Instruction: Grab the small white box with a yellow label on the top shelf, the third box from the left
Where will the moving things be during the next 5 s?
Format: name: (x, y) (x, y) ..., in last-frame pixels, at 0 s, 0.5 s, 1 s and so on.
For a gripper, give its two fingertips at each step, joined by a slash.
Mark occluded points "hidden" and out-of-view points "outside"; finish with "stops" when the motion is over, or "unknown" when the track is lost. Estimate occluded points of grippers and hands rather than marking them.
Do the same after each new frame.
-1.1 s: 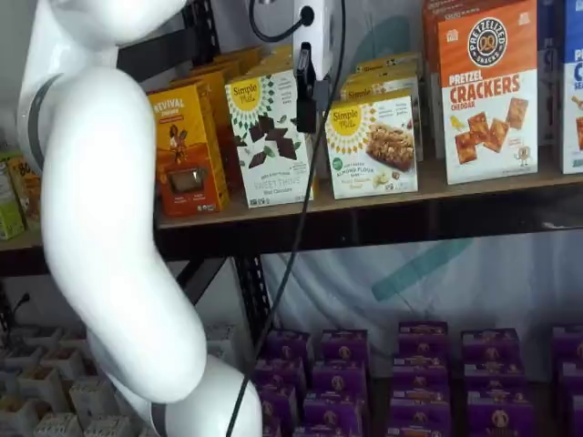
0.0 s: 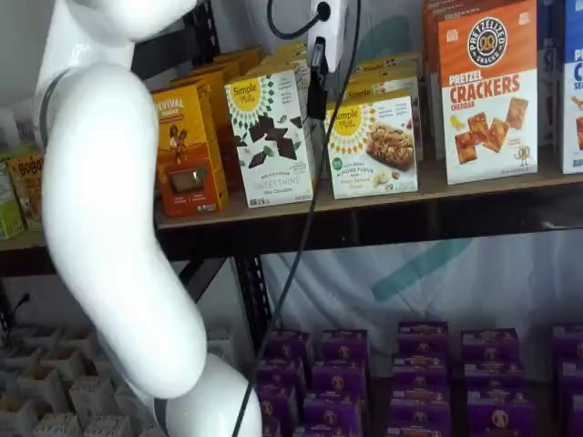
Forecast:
white and yellow almond flour bar box: (372, 146) (372, 146) (372, 146) (372, 146) (372, 146) (371, 146) (371, 146) (369, 146) (367, 146) (360, 147) (349, 165)
gripper: (317, 115)/(330, 86) (332, 121)/(341, 90) (337, 132)/(345, 104) (344, 136)/(352, 113) (348, 137)/(355, 116) (348, 135)/(354, 118) (348, 133)/(353, 121) (348, 131)/(352, 122) (346, 129)/(349, 121) (337, 130)/(341, 122) (323, 146)/(327, 138)

